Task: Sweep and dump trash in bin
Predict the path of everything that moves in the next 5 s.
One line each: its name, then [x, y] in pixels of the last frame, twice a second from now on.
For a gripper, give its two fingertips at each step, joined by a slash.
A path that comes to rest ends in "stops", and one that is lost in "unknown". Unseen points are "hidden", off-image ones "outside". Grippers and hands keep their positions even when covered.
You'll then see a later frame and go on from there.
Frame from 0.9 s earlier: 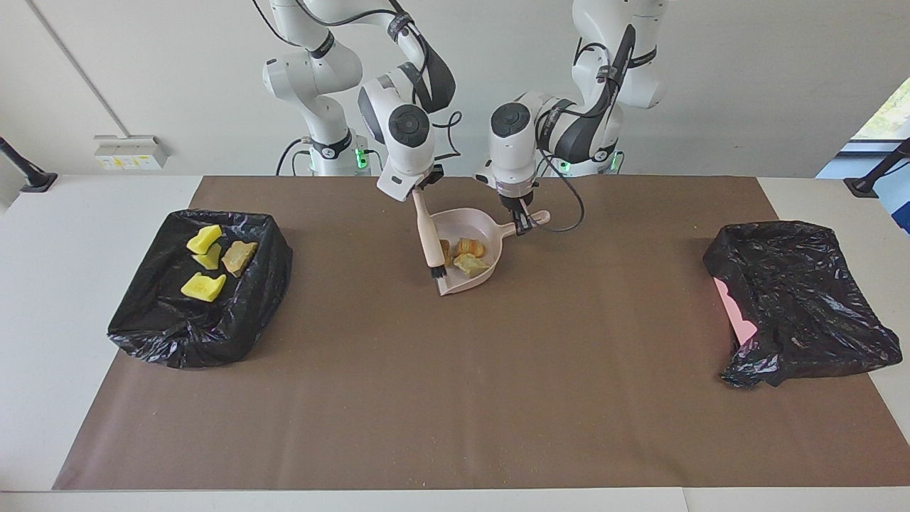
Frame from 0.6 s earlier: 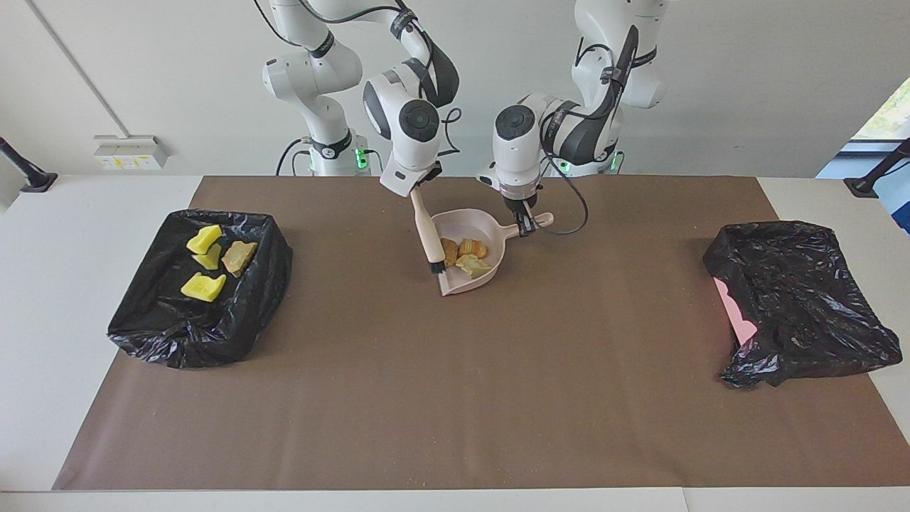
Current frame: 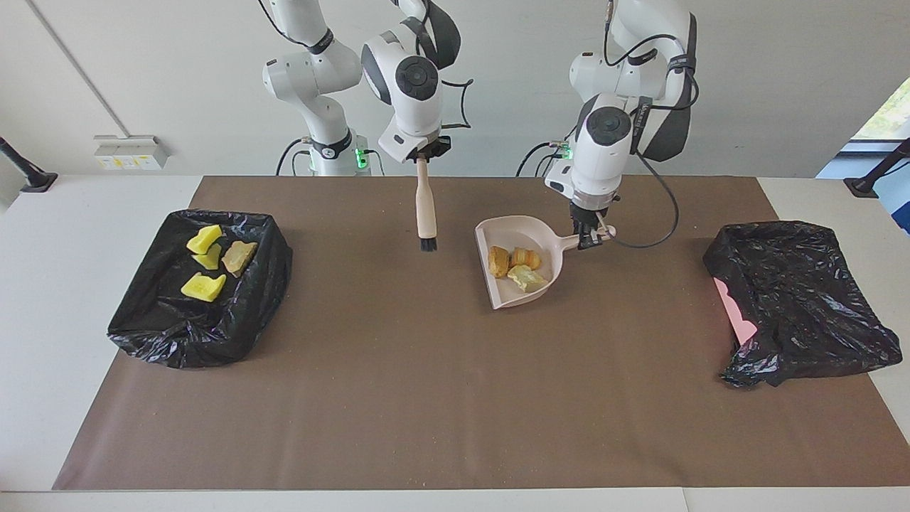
beige hand brush with black bristles: [425, 206] [452, 208] stops
pink dustpan: [520, 259] [616, 242] [731, 235] [819, 236] [848, 238] [866, 237] [871, 230] [800, 250] [696, 286] [613, 301] [502, 333]
brown bread roll: [498, 260] [592, 243] [711, 238] [796, 240] [793, 260] [788, 264] stops
striped croissant: [525, 259] [619, 243] [731, 233] [822, 233] [849, 238] [842, 255] [810, 278] [795, 287] stops
pale yellow pastry: [526, 277] [622, 263] [754, 255] [846, 253] [856, 262] [825, 273] [810, 285] [825, 290] stops
robot's left gripper: [586, 237]/[590, 247] [682, 222]/[687, 233] [802, 202]/[813, 212] [897, 190]/outside outside outside outside [833, 202]/[848, 211] [699, 229]/[714, 235] [580, 236]/[595, 239] [495, 270]/[509, 271]
robot's right gripper: [418, 160]/[428, 159] [448, 166]/[458, 167] [447, 174]/[456, 175] [448, 178]/[458, 178] [443, 179]/[472, 180] [422, 207]/[458, 209] [383, 210]/[425, 213] [317, 188]/[365, 190] [237, 175]/[289, 178] [173, 173]/[225, 177] [187, 177]/[239, 180]

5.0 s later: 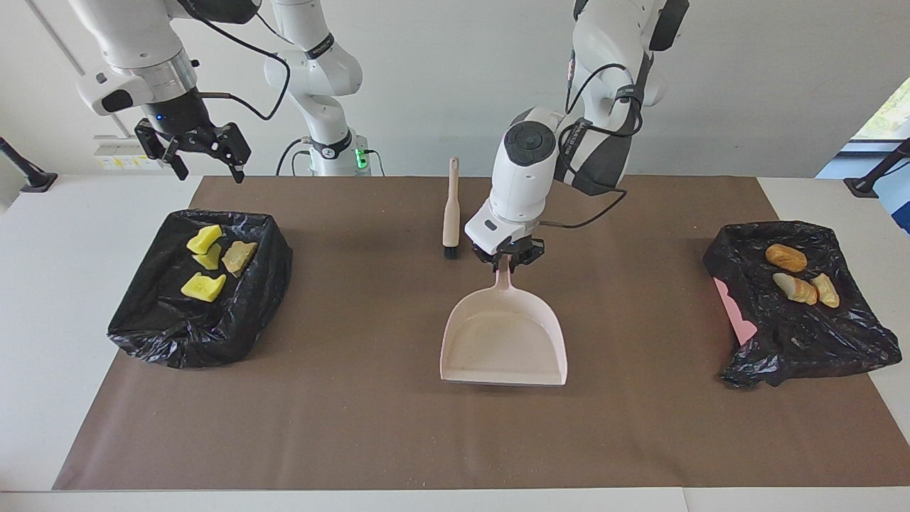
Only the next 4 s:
pink dustpan: [503, 333] [463, 344] stops
robot's left gripper: [497, 270]/[511, 270] [461, 283]/[475, 284] [454, 286]/[467, 287] [457, 286]/[472, 287] [468, 276]/[509, 277] [562, 239]/[608, 242] [682, 181]/[732, 186] [705, 160]/[757, 163] [707, 156]/[760, 158]
robot's right gripper: [187, 177]/[239, 180] [187, 177]/[239, 179] [185, 158]/[237, 162] [186, 159]/[238, 161] [195, 160]/[247, 162] [204, 161]/[257, 162] stops

